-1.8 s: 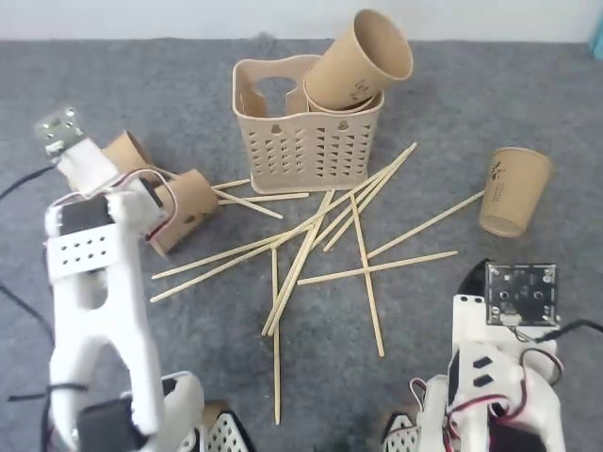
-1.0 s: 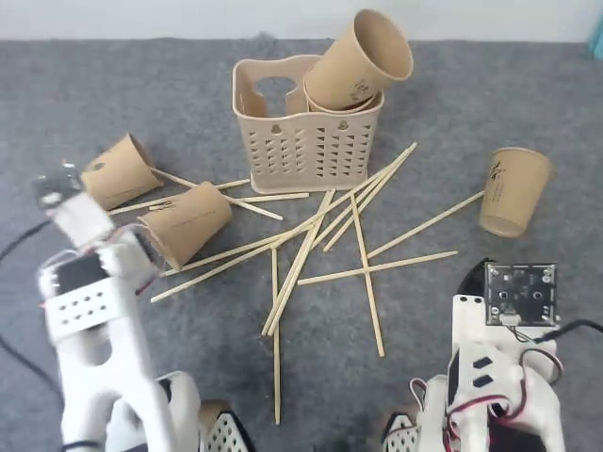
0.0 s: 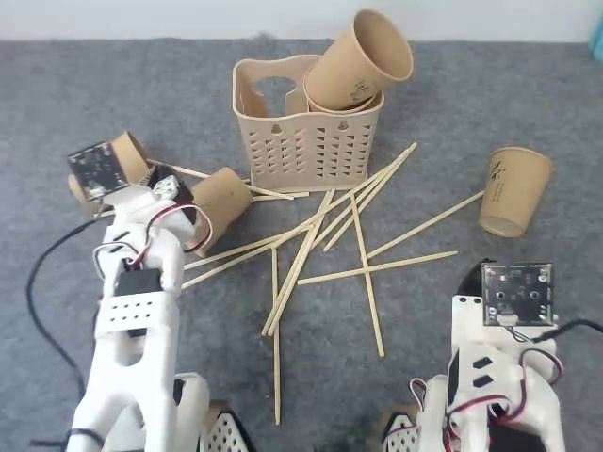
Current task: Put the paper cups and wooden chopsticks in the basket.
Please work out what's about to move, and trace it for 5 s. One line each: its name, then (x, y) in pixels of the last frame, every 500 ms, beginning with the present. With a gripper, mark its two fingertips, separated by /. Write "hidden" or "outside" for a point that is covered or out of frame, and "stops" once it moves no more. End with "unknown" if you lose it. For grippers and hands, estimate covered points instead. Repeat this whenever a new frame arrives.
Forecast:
brown paper cup: (110, 171) (110, 171) (113, 171) (115, 171) (112, 172) (97, 176) (38, 185) (6, 200) stops
left gripper: (154, 169)/(165, 167) (132, 165)/(147, 162) (115, 159)/(134, 155) (119, 153)/(141, 152) (122, 153)/(145, 153) (122, 162)/(141, 162) (47, 177)/(64, 171) (0, 196)/(11, 190) outside outside outside
right gripper: (481, 263)/(489, 260) (479, 264)/(488, 261) (479, 265)/(487, 262) (477, 266)/(486, 263) (476, 267)/(484, 265) (476, 267)/(484, 265) (470, 267)/(479, 265) (469, 266)/(478, 264) (438, 213)/(447, 210) (408, 159)/(417, 156) (377, 105)/(386, 102)

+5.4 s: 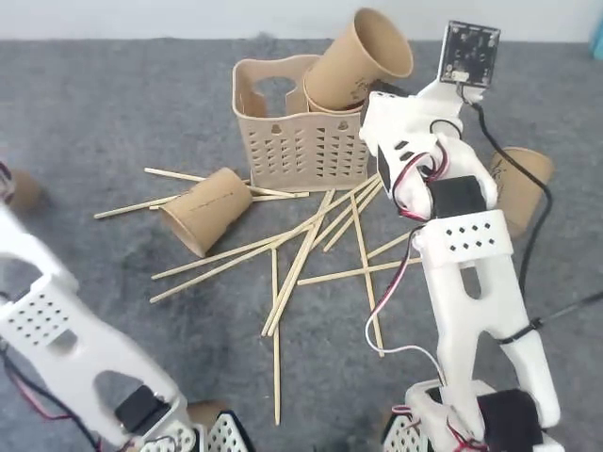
brown paper cup: (6, 190) (9, 179) (9, 179) (9, 179) (9, 179) (9, 179) (6, 170) stops
brown paper cup: (360, 59) (360, 59) (360, 59) (355, 55) (351, 56) (351, 56) (351, 56) (351, 56) (350, 57) (347, 67) (345, 77)
left gripper: outside (0, 179)/(8, 172) (0, 179)/(8, 172) (0, 179)/(8, 172) (0, 179)/(8, 172) (0, 181)/(9, 175) (0, 192)/(6, 186) (0, 192)/(6, 186) (0, 192)/(6, 186) outside outside
right gripper: (370, 85)/(380, 81) (392, 94)/(401, 91) (410, 85)/(418, 82) (386, 66)/(396, 62) (392, 51)/(401, 46) (323, 69)/(332, 66) (313, 91)/(321, 87) (317, 101)/(326, 97) (320, 105)/(329, 101) (344, 147)/(353, 143) (368, 190)/(377, 186)

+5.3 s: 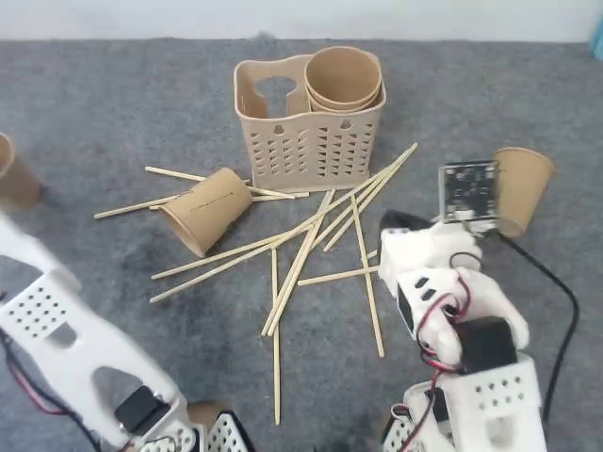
brown paper cup: (4, 172) (2, 172) (2, 172) (2, 172) (4, 172) (2, 155) (28, 123) (142, 76) (238, 59) (292, 68) (319, 67)
left gripper: outside (0, 169)/(23, 156) (0, 179)/(23, 168) (0, 185)/(24, 175) (0, 181)/(31, 170) (0, 162)/(27, 150) (27, 122)/(66, 122) (144, 76)/(191, 85) (239, 63)/(285, 76) (288, 70)/(332, 90) (308, 68)/(360, 87)
right gripper: (383, 216)/(391, 211) (380, 245)/(388, 240) (374, 244)/(383, 239) (372, 247)/(381, 242) (372, 247)/(381, 242) (372, 247)/(381, 242) (372, 247)/(381, 242) (372, 248)/(380, 243) (367, 251)/(375, 246) (360, 254)/(368, 250) (356, 256)/(365, 251)

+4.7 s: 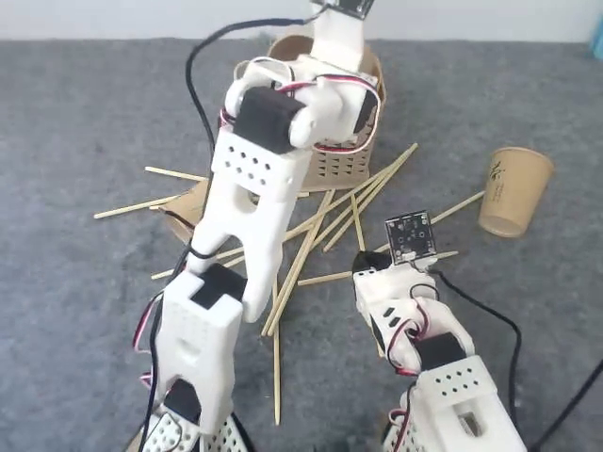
brown paper cup: (318, 72) (323, 63) (330, 56) (330, 56) (331, 56) (334, 53) (337, 62) (340, 71) (343, 77) stops
brown paper cup: (206, 211) (206, 211) (206, 211) (206, 211) (206, 211) (206, 211) (206, 211) (206, 211) (206, 209) (203, 204) (183, 196)
left gripper: (311, 73)/(354, 96) (306, 62)/(364, 77) (298, 48)/(362, 59) (282, 61)/(326, 74) (285, 116)/(299, 119) (302, 92)/(315, 92) (254, 143)/(280, 141) (207, 194)/(244, 191) (173, 227)/(219, 224) (177, 208)/(223, 212) (167, 198)/(202, 205)

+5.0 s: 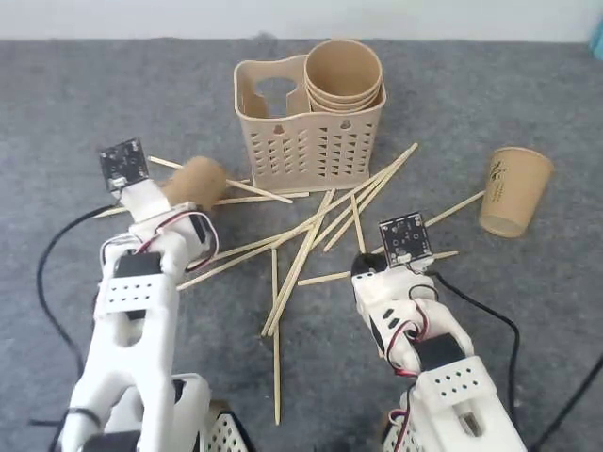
brown paper cup: (187, 198) (137, 175) (141, 139) (193, 83) (261, 41) (304, 40) (316, 51) (328, 53) (333, 53) (338, 52) (341, 54)
left gripper: (170, 200)/(204, 207) (134, 181)/(175, 179) (141, 137)/(173, 153) (194, 83)/(216, 118) (260, 49)/(282, 88) (303, 49)/(318, 90) (313, 55)/(328, 98) (296, 50)/(331, 107) (287, 52)/(318, 94) (282, 57)/(301, 75) (265, 72)/(277, 72)

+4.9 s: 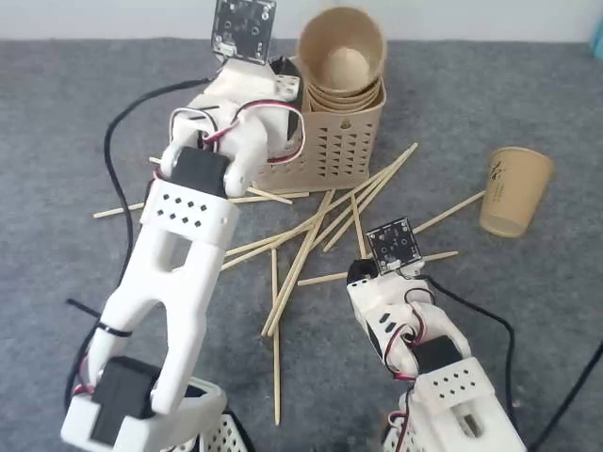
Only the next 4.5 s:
brown paper cup: (341, 51) (343, 64) (344, 73) stops
brown paper cup: (514, 190) (514, 190) (514, 190) (514, 190) (514, 190) (514, 190) (508, 215) (507, 242) (504, 260) (501, 278)
left gripper: (277, 60)/(288, 60) (219, 121)/(233, 121) (181, 179)/(196, 179) (173, 231)/(187, 231) (171, 241)/(185, 241) stops
right gripper: (351, 265)/(360, 260) (363, 261)/(371, 256) (402, 246)/(412, 242) (483, 215)/(496, 211) (513, 180)/(528, 180) (529, 143)/(546, 149) (516, 177)/(531, 181) (524, 209)/(539, 213) (516, 237)/(531, 241) (508, 266)/(523, 269)

